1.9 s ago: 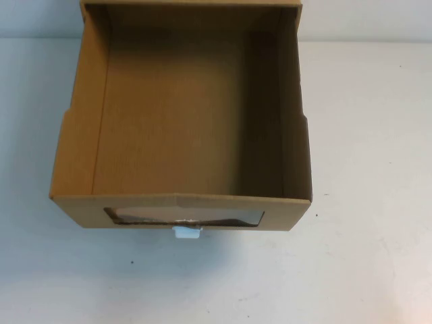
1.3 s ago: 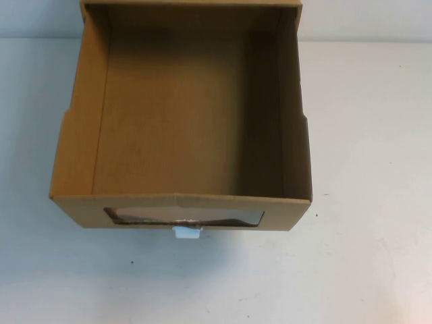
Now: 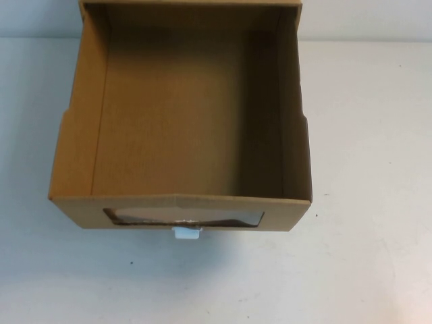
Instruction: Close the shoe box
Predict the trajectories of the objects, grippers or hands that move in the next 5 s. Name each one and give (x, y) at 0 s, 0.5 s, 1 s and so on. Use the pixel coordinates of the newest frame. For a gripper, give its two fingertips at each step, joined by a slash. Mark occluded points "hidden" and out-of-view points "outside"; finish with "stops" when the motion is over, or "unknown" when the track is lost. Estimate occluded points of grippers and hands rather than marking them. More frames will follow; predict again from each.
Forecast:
brown cardboard shoe box drawer: (184, 122) (184, 122) (184, 122) (184, 122) (184, 122) (184, 122) (184, 122) (184, 122) (185, 113) (188, 97) (189, 78)
right gripper: outside outside outside outside outside outside (382, 200)/(383, 214) (234, 222)/(240, 261) (200, 202)/(188, 232) (199, 163)/(184, 188) (200, 119)/(186, 135)

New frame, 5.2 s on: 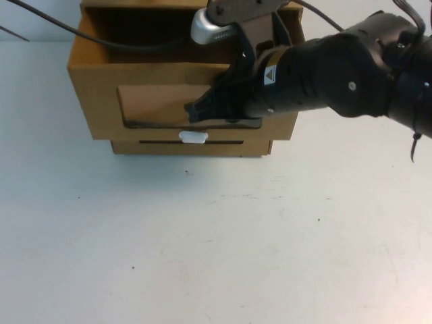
brown cardboard shoe box drawer: (190, 70) (190, 66) (190, 59) (190, 55) (190, 55) (190, 51) (190, 45) (190, 42) stops
right gripper: (201, 100)/(188, 112) (201, 86)/(189, 97) (209, 63)/(201, 70) (209, 46)/(203, 53) (210, 34)/(205, 41) (209, 26)/(204, 33) (207, 20)/(202, 26) (210, 12)/(207, 18) (228, 3)/(227, 9) (367, 29)/(370, 45) outside

